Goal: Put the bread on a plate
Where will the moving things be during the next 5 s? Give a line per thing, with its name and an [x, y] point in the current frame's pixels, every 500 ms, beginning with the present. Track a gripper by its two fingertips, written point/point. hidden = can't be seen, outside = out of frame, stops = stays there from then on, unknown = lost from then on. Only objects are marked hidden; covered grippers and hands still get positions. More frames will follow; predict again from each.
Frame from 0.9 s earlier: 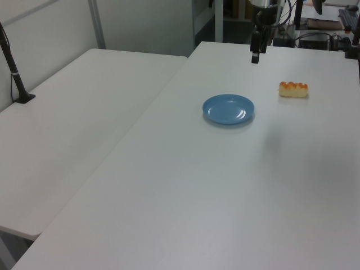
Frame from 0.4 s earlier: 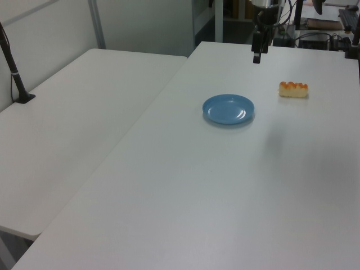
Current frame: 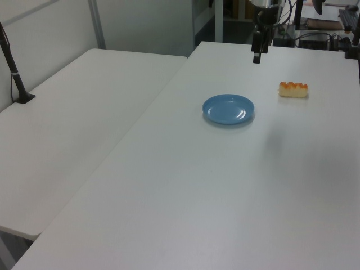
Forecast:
golden bread roll: [293, 89] [293, 89] [293, 89] [293, 89] [294, 90] [289, 86] [258, 74] [238, 87] [228, 104] stops
gripper: [264, 53]/[257, 63] [270, 57]/[263, 68] [283, 64]/[278, 75] [290, 74]/[287, 86] [291, 84]/[288, 96] [286, 87]/[285, 92] [252, 73]/[249, 77] [234, 87]/[229, 92] [231, 89]/[222, 97] [231, 84]/[221, 92] [267, 53]/[260, 62]

